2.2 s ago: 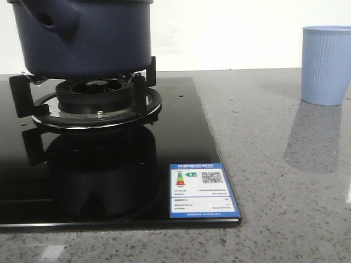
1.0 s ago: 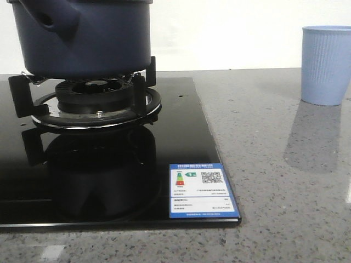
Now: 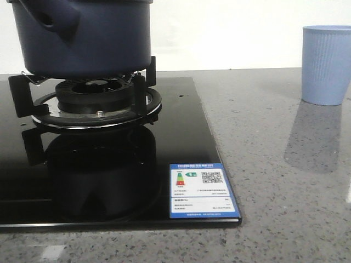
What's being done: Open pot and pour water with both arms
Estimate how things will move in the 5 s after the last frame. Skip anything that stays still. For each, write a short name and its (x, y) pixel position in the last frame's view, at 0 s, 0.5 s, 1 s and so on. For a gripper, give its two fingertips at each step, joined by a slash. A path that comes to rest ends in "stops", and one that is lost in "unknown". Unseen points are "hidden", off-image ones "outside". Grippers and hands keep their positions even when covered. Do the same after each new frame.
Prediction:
black gripper: outside outside outside outside outside outside outside outside outside (310, 73)/(349, 71) (300, 76)/(346, 75)

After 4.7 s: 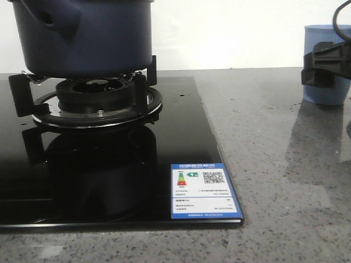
light blue ribbed cup: (327, 65) (327, 65) (321, 26) hidden hidden hidden hidden hidden hidden hidden hidden
black gripper: (303, 78)/(349, 76) (298, 75)/(344, 74) (298, 52)/(343, 48) outside outside outside outside outside outside outside outside

